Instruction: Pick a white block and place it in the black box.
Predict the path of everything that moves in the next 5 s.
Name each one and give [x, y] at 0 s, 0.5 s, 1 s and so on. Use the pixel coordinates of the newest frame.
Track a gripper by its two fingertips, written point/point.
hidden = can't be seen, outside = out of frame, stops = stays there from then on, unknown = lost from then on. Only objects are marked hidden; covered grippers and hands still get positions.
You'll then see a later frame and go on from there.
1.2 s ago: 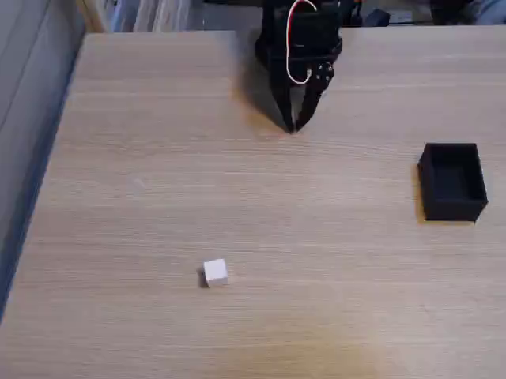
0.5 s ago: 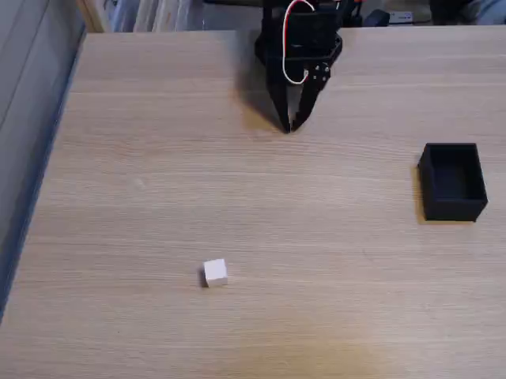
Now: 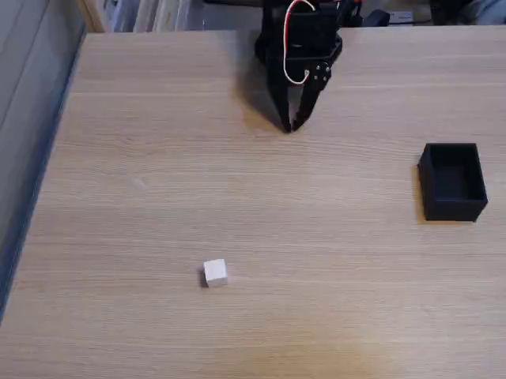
gripper: [293, 130]/[293, 130] [293, 123]/[293, 123] [289, 112]/[289, 112] [274, 145]/[301, 147] [238, 186]/[276, 192] [210, 219]/[249, 227] [198, 243]/[237, 252] [195, 255]/[234, 264] [193, 265]/[232, 274] [191, 272]/[227, 280] [196, 274]/[217, 278]

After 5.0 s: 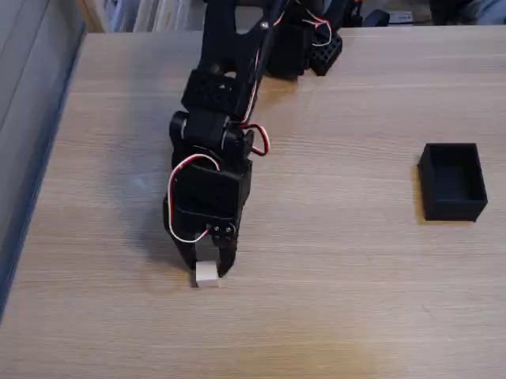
white block: [207, 274] [206, 265] [238, 241] [321, 196] [403, 151] [439, 149] [445, 176] [448, 192] stops
gripper: [196, 274]/[217, 278] [196, 273]/[210, 276] [209, 240]/[224, 242] [299, 177]/[314, 174] [402, 137]/[415, 132] [447, 146]/[460, 140] [462, 156]/[481, 146] [424, 142]/[424, 142] [335, 130]/[335, 130] [303, 129]/[303, 129] [299, 129]/[299, 129]

